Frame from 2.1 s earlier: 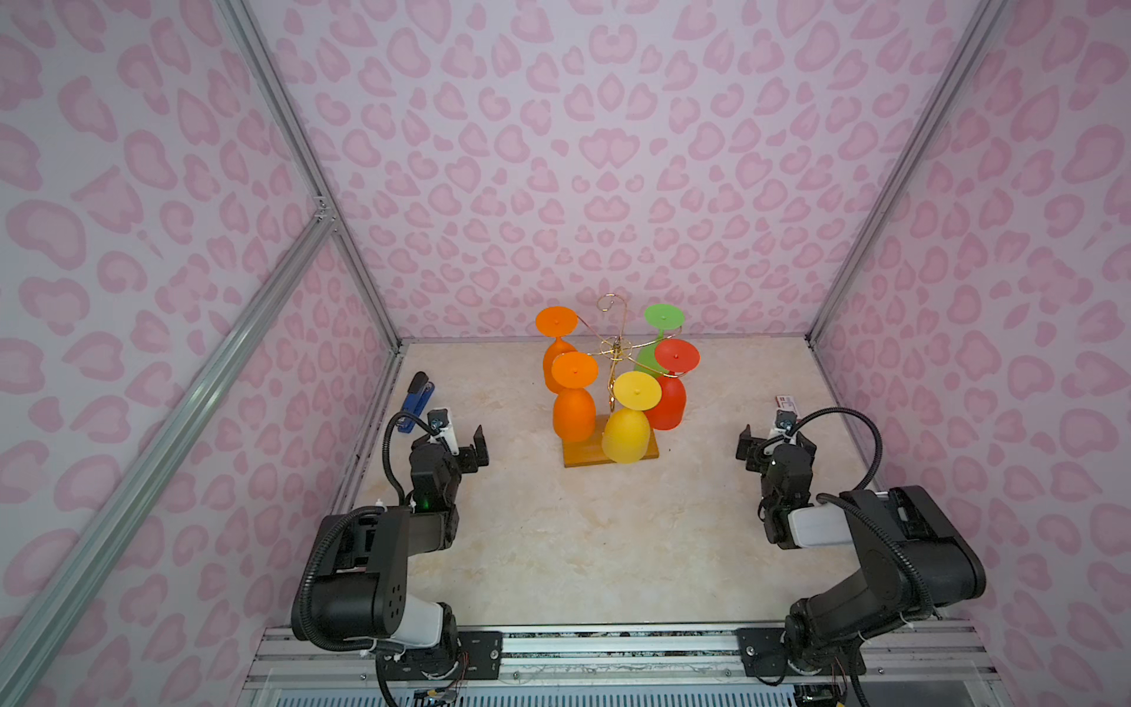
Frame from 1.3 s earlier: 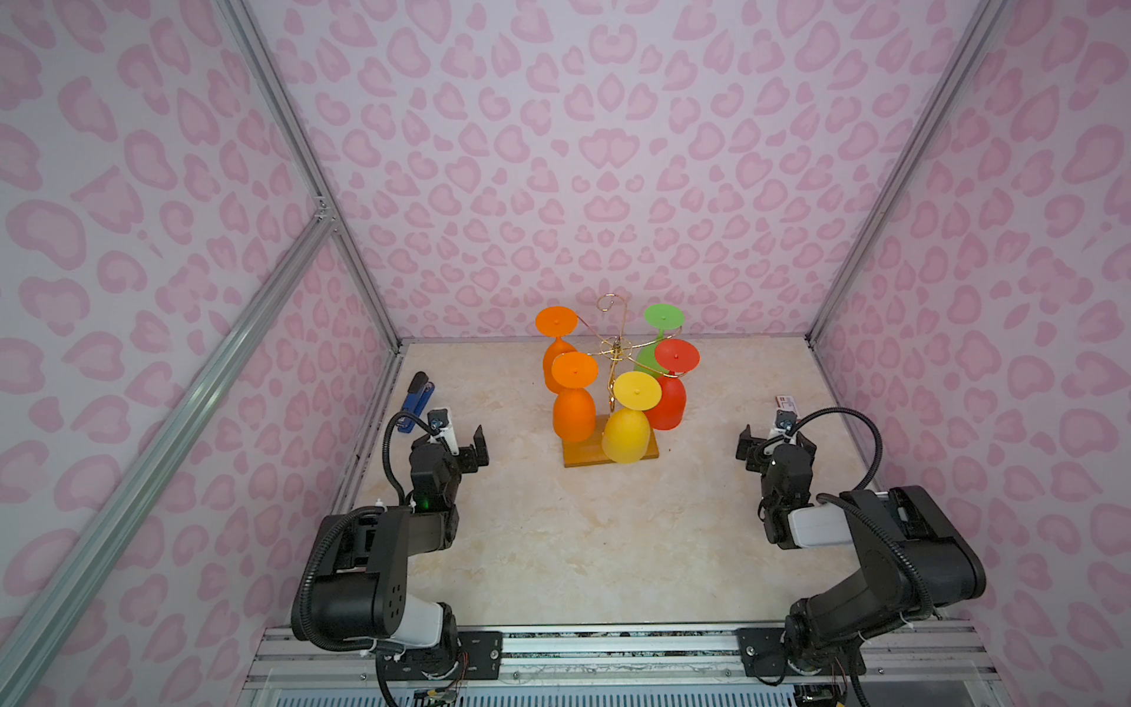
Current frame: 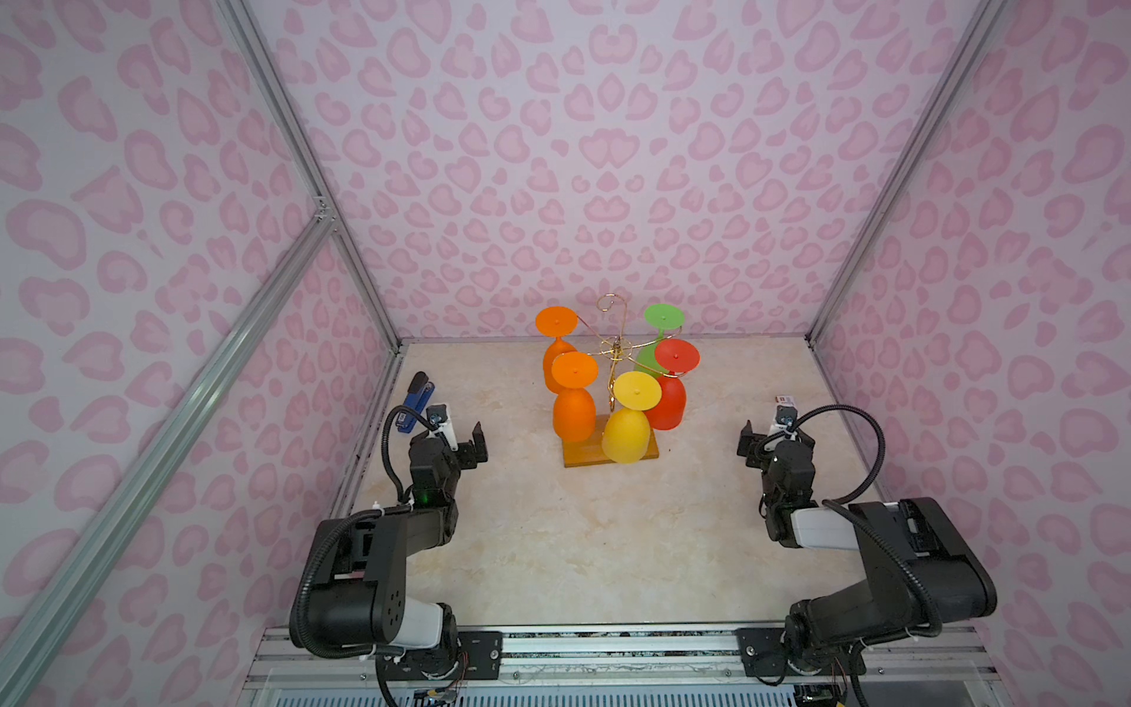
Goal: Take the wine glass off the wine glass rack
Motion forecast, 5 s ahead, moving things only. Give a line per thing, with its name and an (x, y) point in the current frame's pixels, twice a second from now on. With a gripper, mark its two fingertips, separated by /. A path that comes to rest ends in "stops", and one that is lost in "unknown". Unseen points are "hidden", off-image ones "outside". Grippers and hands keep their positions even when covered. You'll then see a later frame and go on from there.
robot's left gripper: (435, 427)/(478, 424) (417, 393)/(464, 382) (425, 383)/(466, 371) stops
robot's right gripper: (751, 422)/(794, 428) (767, 377)/(806, 388) (770, 332)/(783, 350) (715, 292)/(715, 310) (685, 296)/(689, 312) (672, 303)/(676, 313) (675, 306)/(677, 312) (679, 308)/(680, 311) (680, 309)/(680, 309) (685, 303)/(685, 303) (685, 298)/(685, 298)

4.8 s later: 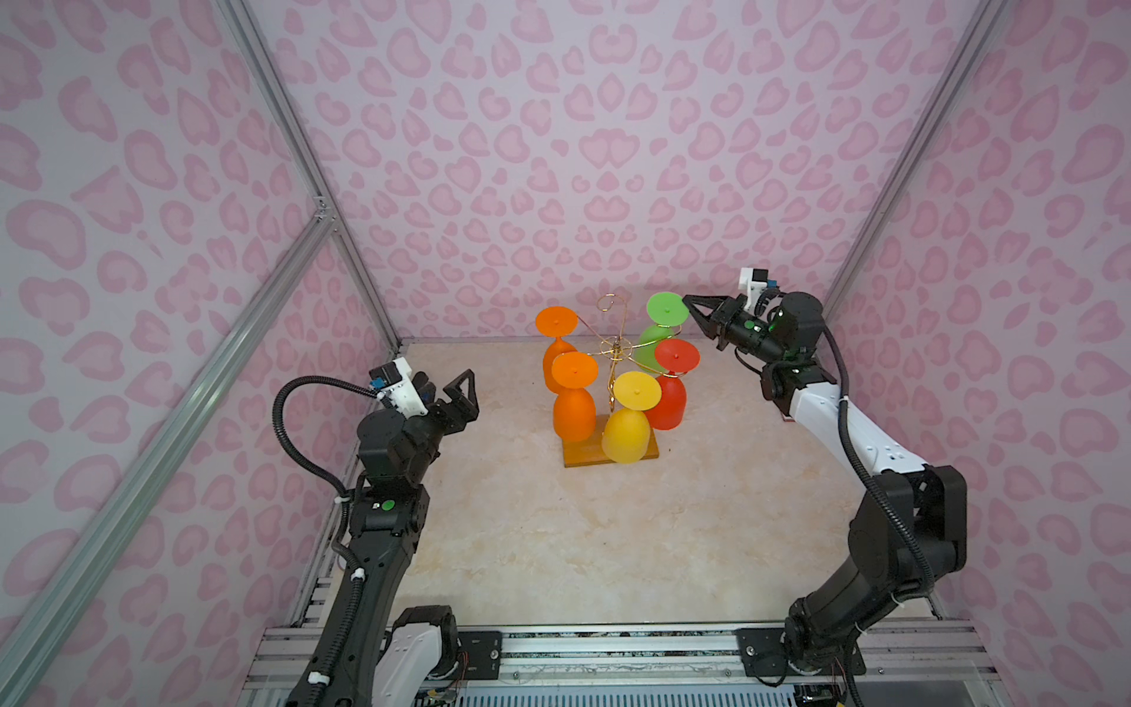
green wine glass: (659, 336) (660, 338) (663, 342) (657, 349) (651, 344) (659, 331) (670, 317) (680, 302) (719, 294) (748, 288) (735, 288)
robot's left gripper: (434, 385)/(470, 373) (434, 385)/(471, 373) (434, 386)/(471, 374) (433, 387)/(470, 375) (432, 387)/(470, 375) (433, 387)/(470, 376) (433, 388)/(470, 376) (437, 388)/(474, 377) (453, 382)/(488, 378) (512, 339)/(536, 354) (583, 306)/(593, 334)
robot's right gripper: (685, 299)/(685, 299) (686, 303)/(686, 303) (691, 306)/(691, 306) (682, 310)/(682, 310) (674, 306)/(674, 306) (669, 298)/(669, 298) (677, 282)/(677, 282) (710, 270)/(710, 270) (764, 274)/(764, 274) (813, 264)/(813, 264) (798, 283)/(798, 283)

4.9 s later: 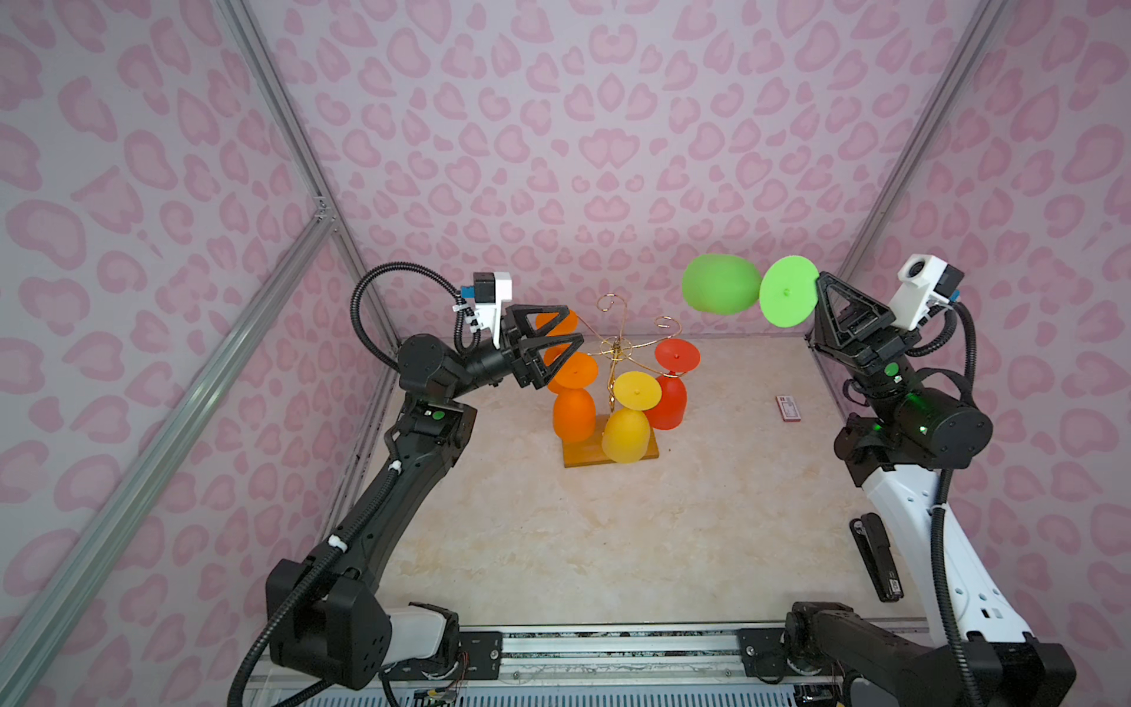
green wine glass: (744, 286) (702, 293) (684, 297) (666, 300) (657, 309) (647, 299) (576, 276) (535, 355) (493, 435) (472, 490) (484, 493)
robot's left gripper: (570, 311)/(583, 339) (608, 297)/(607, 324) (621, 300)/(616, 326) (626, 311)/(622, 325) (620, 327)/(620, 329) (609, 327)/(608, 329) (546, 320)/(548, 323) (459, 383)/(461, 384) (462, 470)/(465, 470) (484, 490)/(486, 490) (500, 491)/(502, 492)
robot's right gripper: (817, 278)/(817, 278) (775, 281)/(775, 281) (752, 280)/(752, 280) (736, 282)/(736, 282) (736, 282)/(735, 282) (776, 287)/(763, 289) (770, 311)/(766, 315) (758, 352)/(762, 358) (756, 362)/(760, 368) (752, 368)/(756, 375) (749, 374)/(753, 381)

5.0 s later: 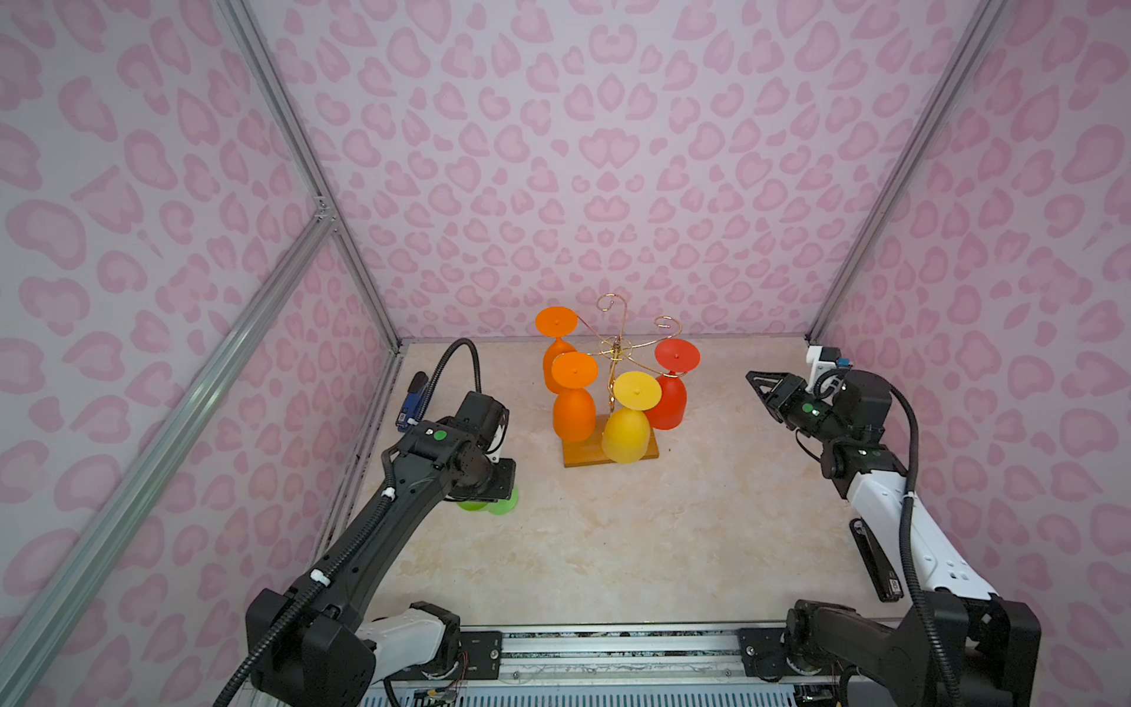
green wine glass: (484, 493) (511, 504) (516, 505) (521, 502) stops
robot's left gripper: (500, 491)/(502, 492) (526, 505)/(528, 505) (527, 503)/(536, 506) (518, 483)/(548, 492) (487, 445)/(527, 452) (463, 411)/(514, 414) (460, 405)/(512, 407) stops
robot's right gripper: (749, 374)/(753, 381) (747, 378)/(751, 385) (746, 378)/(751, 385) (747, 378)/(751, 385) (747, 345)/(750, 353) (709, 338)/(712, 346) (692, 345)/(696, 353) (688, 347)/(691, 352) (691, 346)/(691, 346) stops

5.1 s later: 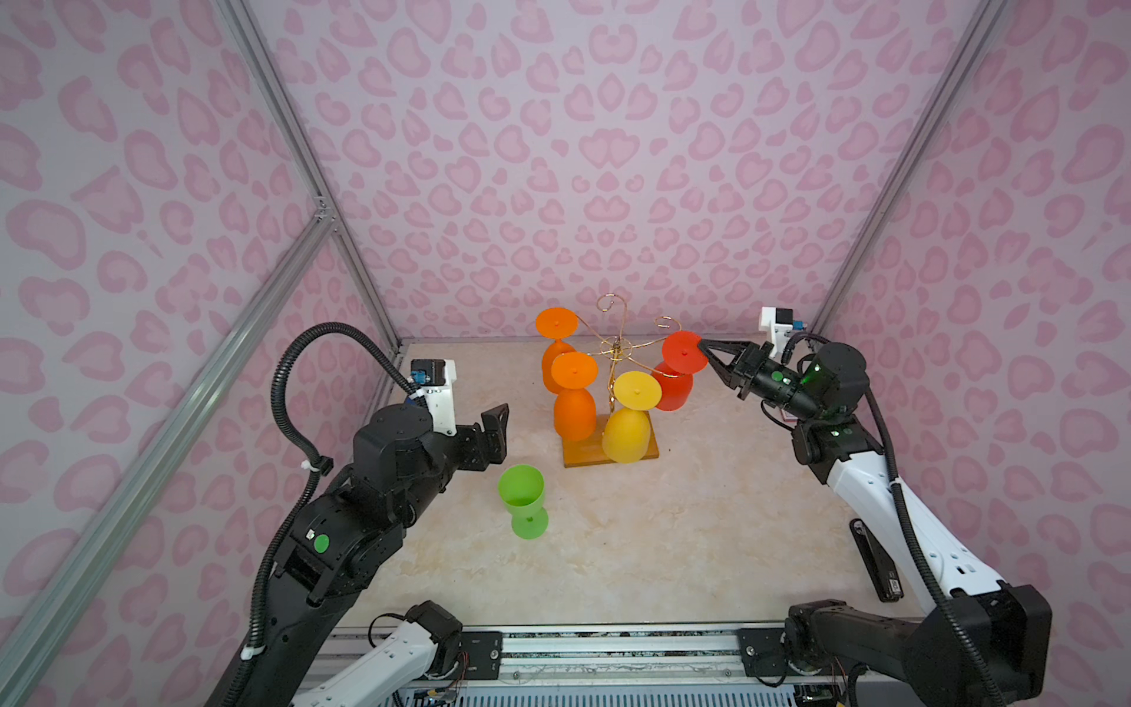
red wine glass: (677, 371) (667, 379) (657, 380) (656, 364) (668, 355) (700, 348) (754, 342) (782, 309) (769, 282) (718, 299) (693, 315)
robot's left gripper: (454, 405)/(506, 407) (454, 405)/(507, 407) (453, 408)/(505, 410) (452, 410)/(504, 412) (453, 411)/(505, 413) (458, 417)/(509, 418) (465, 416)/(515, 419) (514, 386)/(556, 401) (590, 355)/(611, 391) (620, 327)/(624, 370) (629, 313)/(629, 351)
robot's right gripper: (700, 344)/(700, 344) (689, 352)/(689, 352) (677, 350)/(677, 350) (674, 336)/(674, 336) (691, 326)/(691, 326) (725, 320)/(725, 320) (783, 318)/(783, 318) (828, 300)/(828, 300) (835, 286)/(835, 286) (800, 301)/(800, 301) (773, 313)/(773, 313)

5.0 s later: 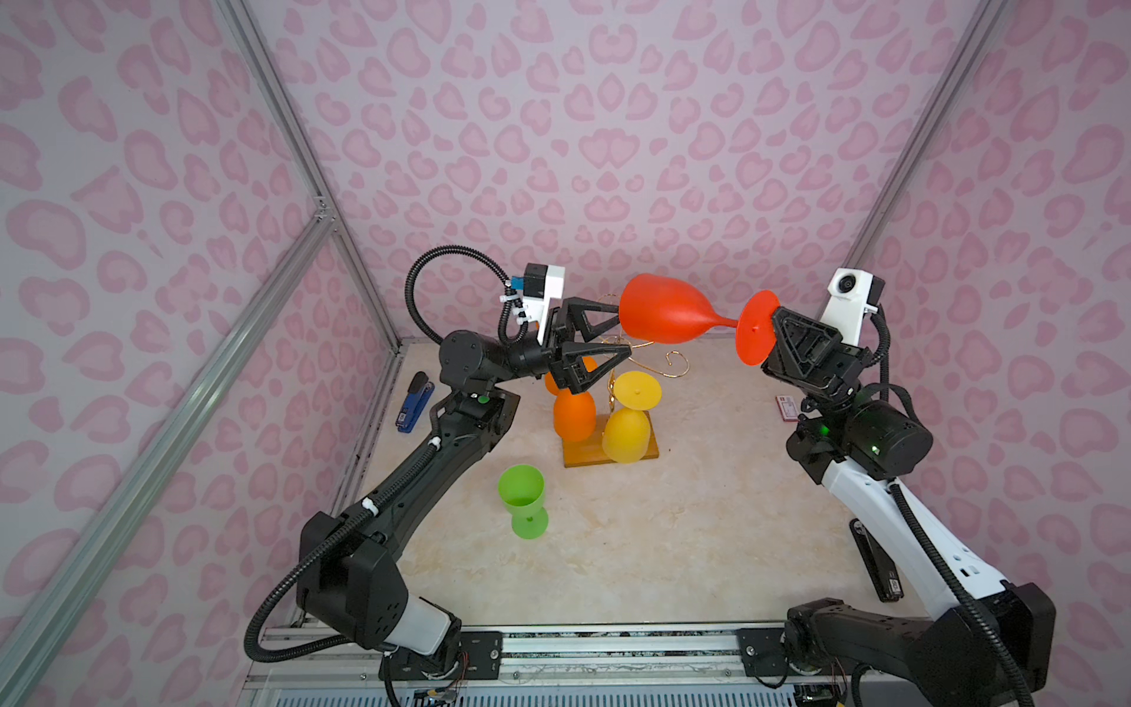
red wine glass: (693, 315) (677, 320) (672, 322) (672, 331) (661, 389) (633, 472) hidden (597, 525) stops
robot's left gripper: (629, 313)/(629, 351) (627, 316)/(625, 337) (625, 338)/(624, 340) (623, 354)/(623, 356) (633, 414)/(633, 417) (628, 497)/(629, 499) (622, 529)/(623, 531) (612, 538)/(612, 540) (607, 537)/(610, 545) (599, 503)/(612, 535) (504, 402)/(551, 432)
robot's right gripper: (773, 313)/(773, 313) (758, 312)/(758, 312) (757, 303)/(750, 303) (799, 301)/(786, 300) (803, 353)/(819, 362) (795, 370)/(811, 380) (790, 382)/(806, 392) (790, 386)/(806, 396) (790, 387)/(806, 397) (788, 382)/(802, 392) (717, 372)/(725, 379)

